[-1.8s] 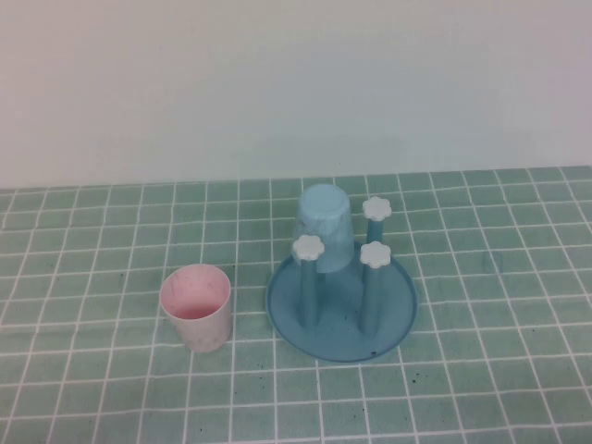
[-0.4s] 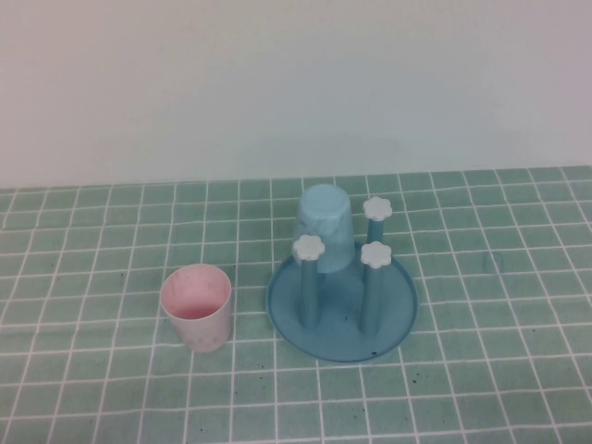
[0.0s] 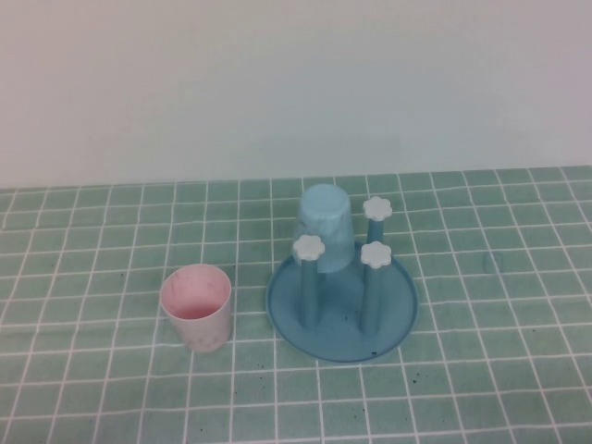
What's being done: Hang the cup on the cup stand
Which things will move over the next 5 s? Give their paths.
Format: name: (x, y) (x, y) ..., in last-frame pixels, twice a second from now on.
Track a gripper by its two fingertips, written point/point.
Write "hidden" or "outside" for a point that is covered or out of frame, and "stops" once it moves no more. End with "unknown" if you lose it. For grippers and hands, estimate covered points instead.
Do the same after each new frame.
pink plastic cup: (197, 306) (197, 306) (197, 306) (197, 306) (197, 306) (197, 306) (197, 306) (197, 306) (198, 306) (175, 247) (146, 173)
robot's left gripper: outside outside outside outside outside outside (94, 254)/(122, 254) (147, 249)/(184, 249) (166, 289)/(198, 294) (182, 287)/(183, 287) (145, 147)/(147, 147)

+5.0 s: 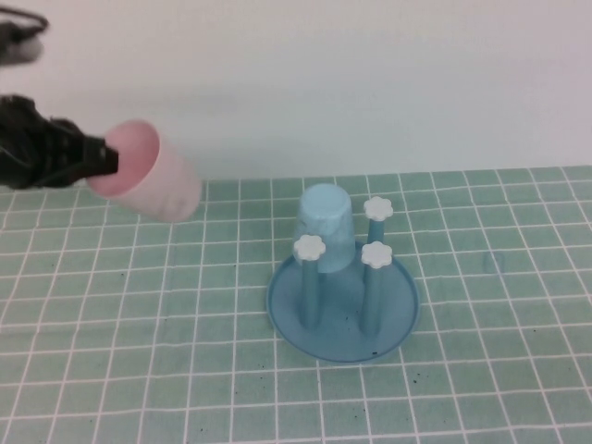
pink plastic cup: (146, 173) (342, 166) (440, 186) (475, 222) (512, 240) (549, 257) (548, 253) (546, 249) (548, 257) (553, 271) (558, 263)
robot's left gripper: (145, 147)/(147, 147) (344, 126)/(345, 126) (436, 165)/(437, 166) (453, 215)/(454, 215) (497, 262)/(499, 262) (541, 243)/(543, 243) (538, 237)/(540, 237) (537, 235)/(539, 236) (537, 243)/(539, 243) (555, 274)/(556, 273) (562, 266)/(563, 266)
robot's right gripper: outside outside outside outside outside outside outside outside (565, 316)/outside (547, 319)/(569, 228) (553, 328)/(575, 241)

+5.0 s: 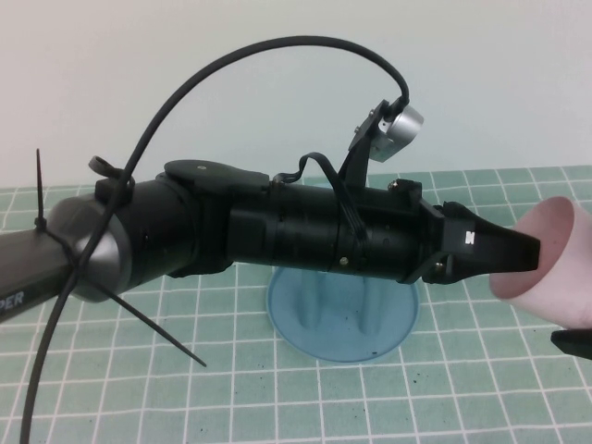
pink plastic cup: (558, 263) (562, 259) (565, 257) (564, 261) (562, 260) (562, 264) (561, 261) (559, 257) (553, 250) (513, 176) (506, 122)
robot's left gripper: (562, 266)/(563, 266) (560, 268)/(561, 267) (571, 258)/(573, 258) (571, 257)/(572, 258) (571, 258)/(572, 259) (465, 195)/(485, 192) (564, 273)/outside (581, 265)/outside outside (528, 179)/(529, 179) (532, 90)/(533, 89)
robot's right gripper: (553, 328)/(575, 241) (552, 332)/(572, 247) (551, 331)/(572, 248) (551, 327)/(570, 253) (548, 322)/(565, 255) (552, 326)/(568, 259) (544, 319)/(562, 259) (544, 315)/(563, 255) (540, 312)/(566, 240) outside (584, 352)/outside

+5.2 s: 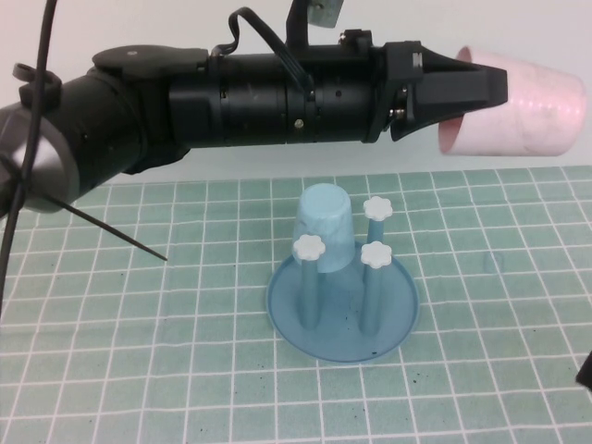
pink plastic cup: (512, 105) (521, 111) (559, 135) (590, 156) (590, 161) hidden hidden hidden hidden hidden hidden
robot's left gripper: (531, 89)/(531, 88) (568, 100)/(569, 99) (590, 110)/outside outside outside outside outside outside outside outside outside
robot's right gripper: (589, 354)/outside outside outside outside outside outside outside outside outside outside outside

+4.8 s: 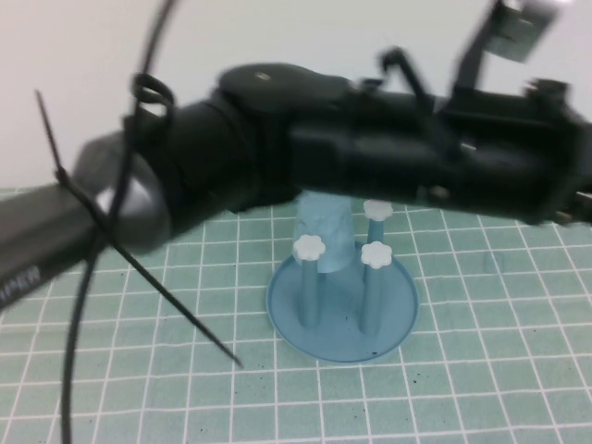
pink plastic cup: hidden hidden hidden hidden (550, 181) (459, 131) (414, 156) (387, 176) (379, 189) (379, 205) (381, 216)
robot's left gripper: outside outside outside (99, 91)/(99, 91) outside outside outside outside outside outside outside
robot's right gripper: outside outside outside outside (515, 159)/(566, 112) (423, 141)/(455, 99) (386, 176)/(409, 134) (363, 182)/(384, 139) (358, 209)/(378, 169) (360, 215)/(386, 175) (379, 159)/(409, 118)

